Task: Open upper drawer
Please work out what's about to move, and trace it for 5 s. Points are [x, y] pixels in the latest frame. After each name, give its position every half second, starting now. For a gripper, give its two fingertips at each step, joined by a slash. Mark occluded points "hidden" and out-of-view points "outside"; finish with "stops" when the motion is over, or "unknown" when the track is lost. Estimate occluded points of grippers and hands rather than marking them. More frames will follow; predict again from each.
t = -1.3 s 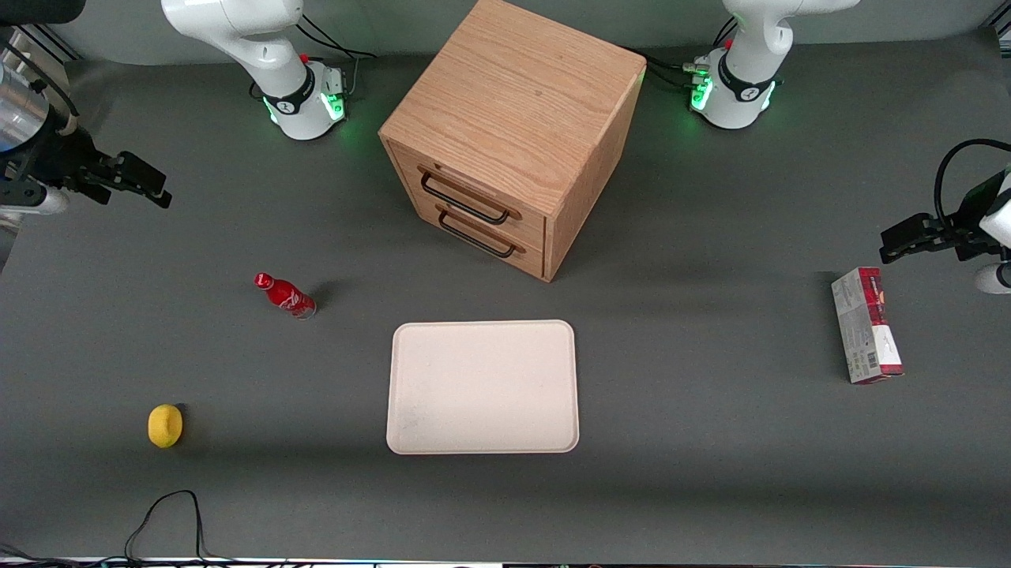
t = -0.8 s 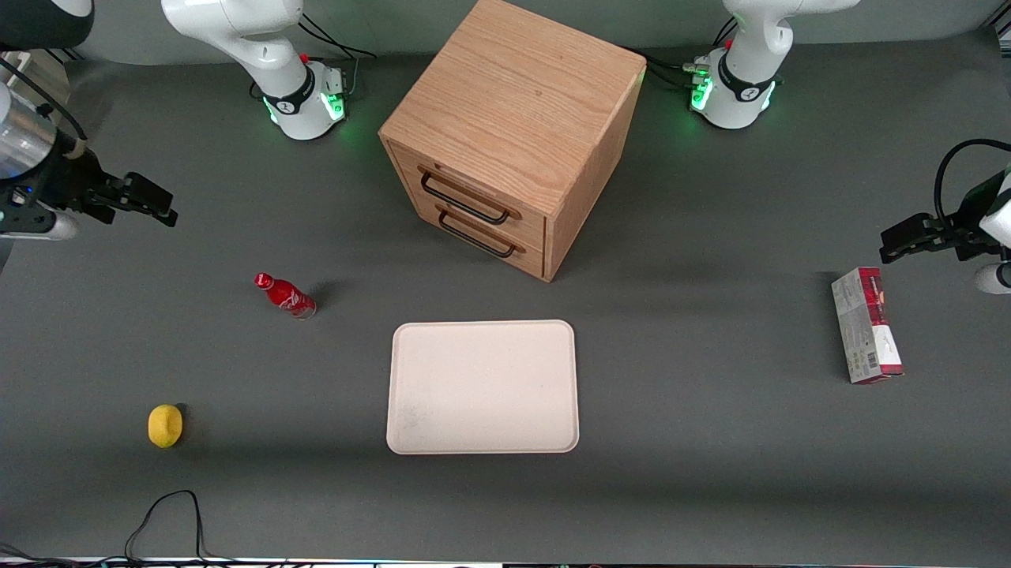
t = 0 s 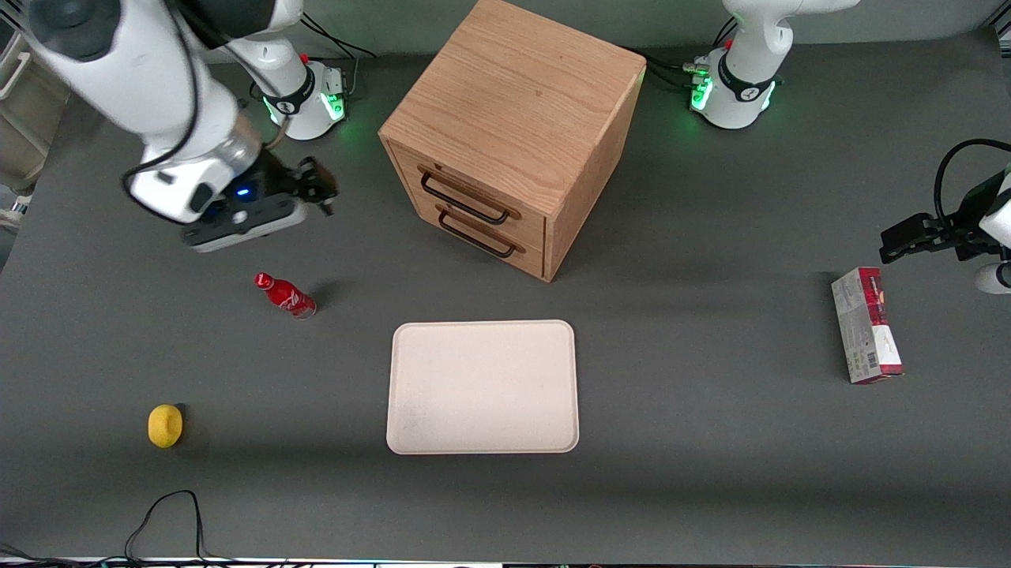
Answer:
upper wooden drawer with black handle: [498, 144] [498, 144] [498, 144] [498, 144] [498, 144] [498, 144] [498, 144] [498, 144] [486, 163] [468, 193] [451, 222]
gripper: [268, 229]/[328, 210] [331, 210]/[381, 176] [366, 204]/[402, 160] [375, 211]/[402, 163] [407, 241]/[429, 192] [423, 251]/[442, 204] [437, 240]/[454, 193] [447, 248]/[464, 202] [442, 259]/[460, 213] [408, 305]/[431, 259] [387, 331]/[414, 286]

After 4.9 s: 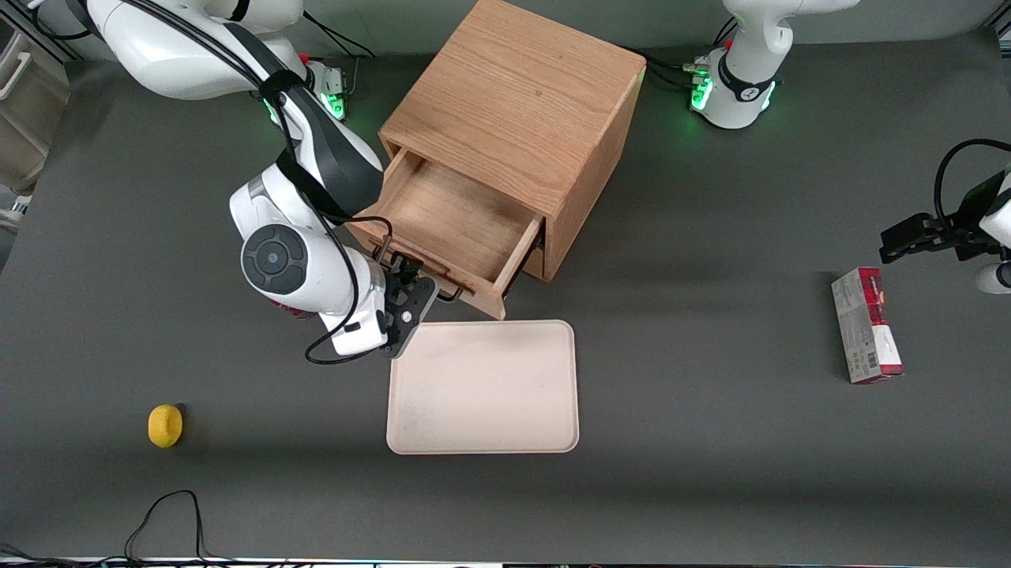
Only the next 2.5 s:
upper wooden drawer with black handle: [455, 216] [440, 239] stops
gripper: [391, 327]/[417, 283] [365, 347]/[395, 303] [294, 376]/[335, 332] [205, 320]/[267, 295] [145, 266]/[211, 253] [85, 242]/[147, 241]

